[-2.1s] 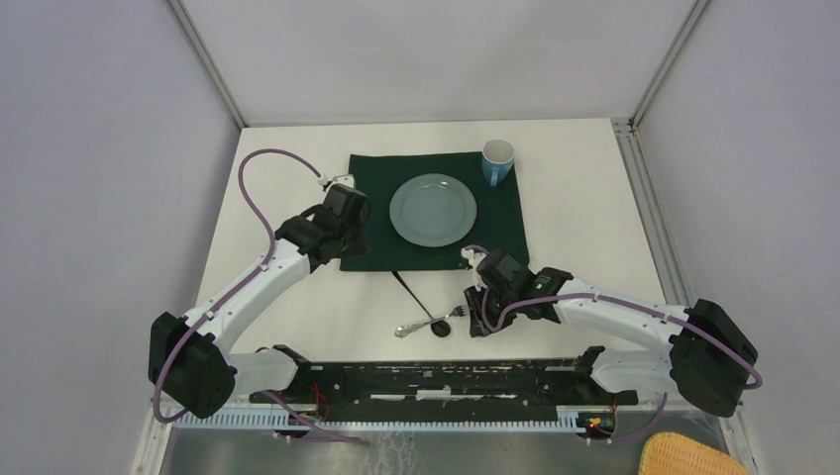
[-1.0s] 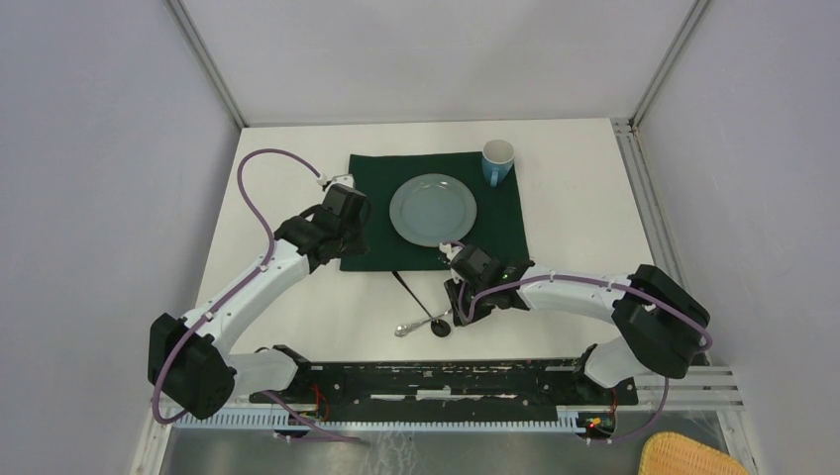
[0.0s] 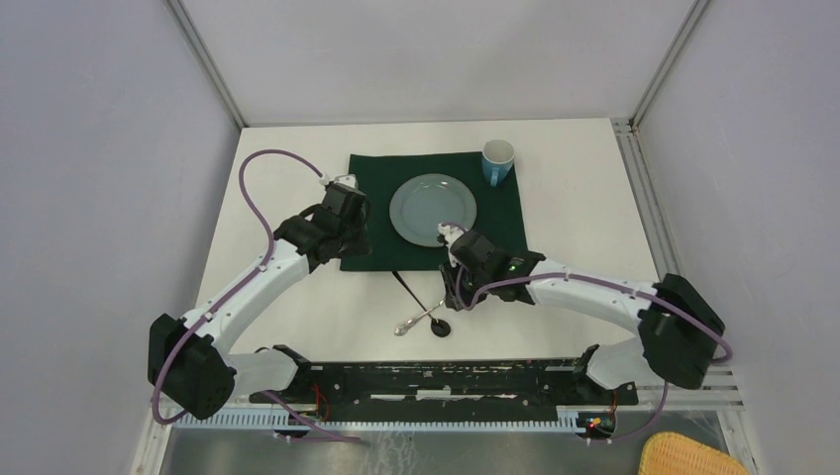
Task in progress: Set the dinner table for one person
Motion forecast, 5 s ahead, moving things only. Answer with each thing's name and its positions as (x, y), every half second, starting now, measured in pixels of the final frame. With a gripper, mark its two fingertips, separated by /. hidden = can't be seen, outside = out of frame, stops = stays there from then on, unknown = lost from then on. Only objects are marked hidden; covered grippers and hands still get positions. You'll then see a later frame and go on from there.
silver fork: (428, 311) (432, 310) (432, 310) (432, 310) (432, 310) (432, 310) (431, 311) (432, 309) (427, 298) (393, 275) (351, 268)
robot's left gripper: (357, 247)/(367, 245) (379, 262)/(387, 262) (399, 288)/(408, 290) (418, 296)/(426, 299) (427, 302)/(435, 307) (430, 304)/(437, 308) (436, 304)/(438, 305) (438, 302)/(438, 302) (437, 286)/(437, 286) (398, 260)/(398, 260) (345, 251)/(345, 251)
robot's right gripper: (447, 303)/(454, 300) (463, 287)/(475, 281) (493, 265)/(509, 263) (502, 271)/(518, 269) (505, 274)/(521, 273) stops

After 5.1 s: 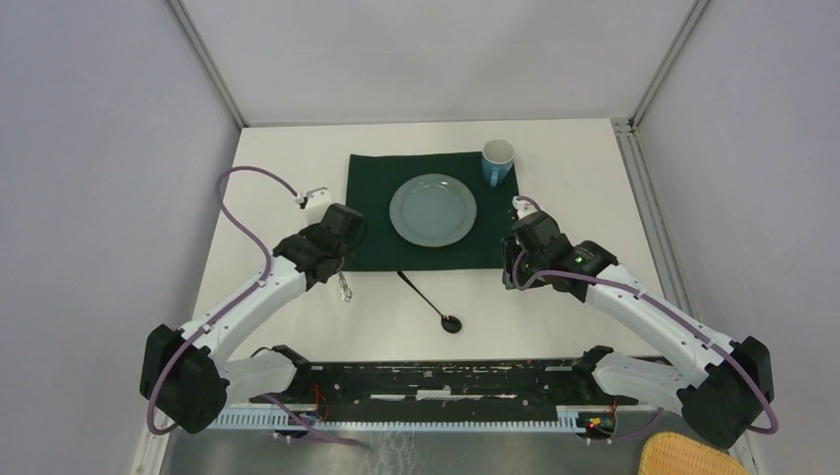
silver fork: (339, 266) (318, 268) (311, 268) stops
robot's left gripper: (334, 251)/(334, 251) (314, 259)/(314, 259) (305, 255)/(305, 255) (302, 261)/(302, 261) (304, 264)/(304, 264) (306, 259)/(306, 259) (304, 259)/(307, 258) (303, 253)/(306, 253) (303, 258)/(306, 256) (309, 261)/(313, 258) (299, 265)/(304, 260)

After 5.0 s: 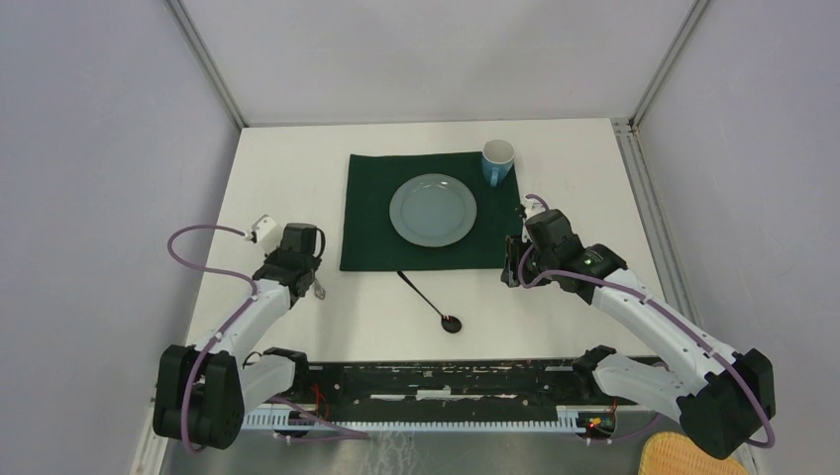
silver fork: (308, 265) (308, 265) (308, 265) (309, 265) (310, 264) (311, 258) (310, 253) (310, 253) (309, 253) (305, 250) (298, 245)
robot's left gripper: (299, 265)/(304, 260) (300, 268)/(305, 262) (302, 268)/(307, 262) (304, 270)/(309, 264) (308, 265)/(309, 264) (307, 254)/(307, 254) (309, 256)/(309, 256) (307, 258)/(311, 255) (308, 258)/(310, 255) (306, 249)/(306, 249) (294, 251)/(294, 251)

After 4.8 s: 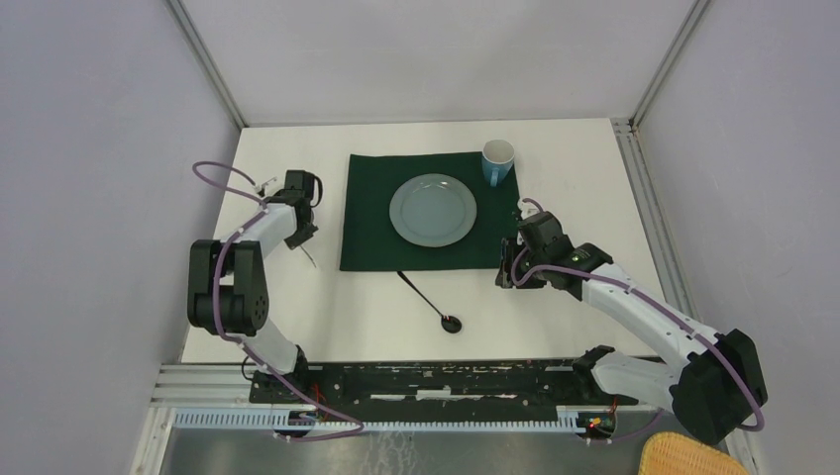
robot's left gripper: (296, 243)/(296, 243) (295, 253)/(296, 253) (296, 252)/(300, 250) (287, 240)/(289, 239) (286, 248)/(286, 248) (288, 249)/(288, 249) (294, 240)/(294, 240) (283, 234)/(284, 233) (281, 240)/(282, 239) (284, 235)/(285, 234) (290, 226)/(290, 226)

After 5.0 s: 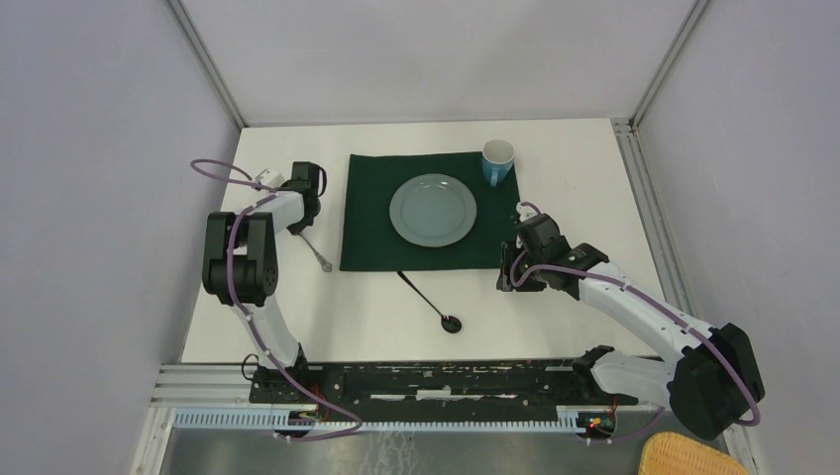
silver fork: (310, 244) (311, 244) (311, 244) (311, 244) (311, 244) (311, 244) (311, 244) (311, 244) (312, 243) (312, 232) (316, 221)
robot's left gripper: (291, 227)/(292, 227) (296, 225)/(296, 224) (299, 234)/(302, 230) (310, 251)/(313, 247) (308, 248)/(312, 241) (310, 245)/(315, 239) (307, 245)/(311, 240) (307, 245)/(311, 240) (309, 244)/(309, 244) (309, 227)/(309, 227) (315, 220)/(315, 220)

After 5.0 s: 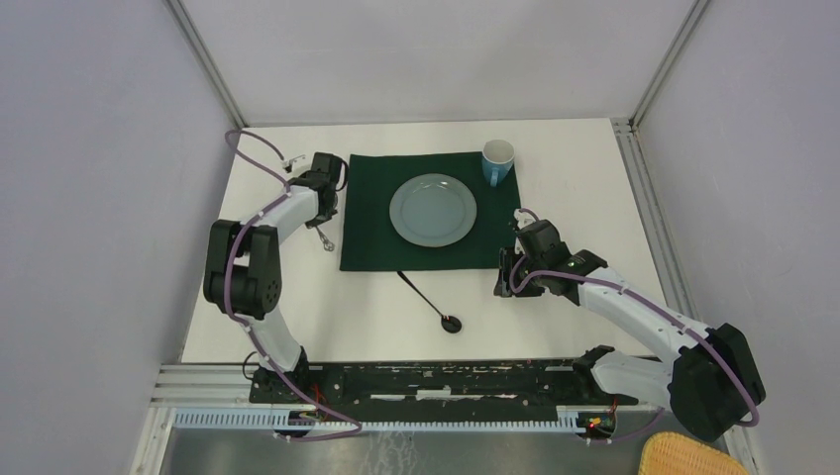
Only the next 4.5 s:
silver fork: (314, 222) (349, 208) (366, 210) (372, 216) stops
robot's left gripper: (314, 221)/(314, 221) (352, 204)/(352, 204) (366, 207)/(366, 207) (373, 212)/(373, 212) (371, 221)/(371, 221) (371, 221)/(371, 221) (372, 221)/(372, 221) (373, 221)/(373, 221) (365, 221)/(373, 221) (360, 202)/(370, 202)

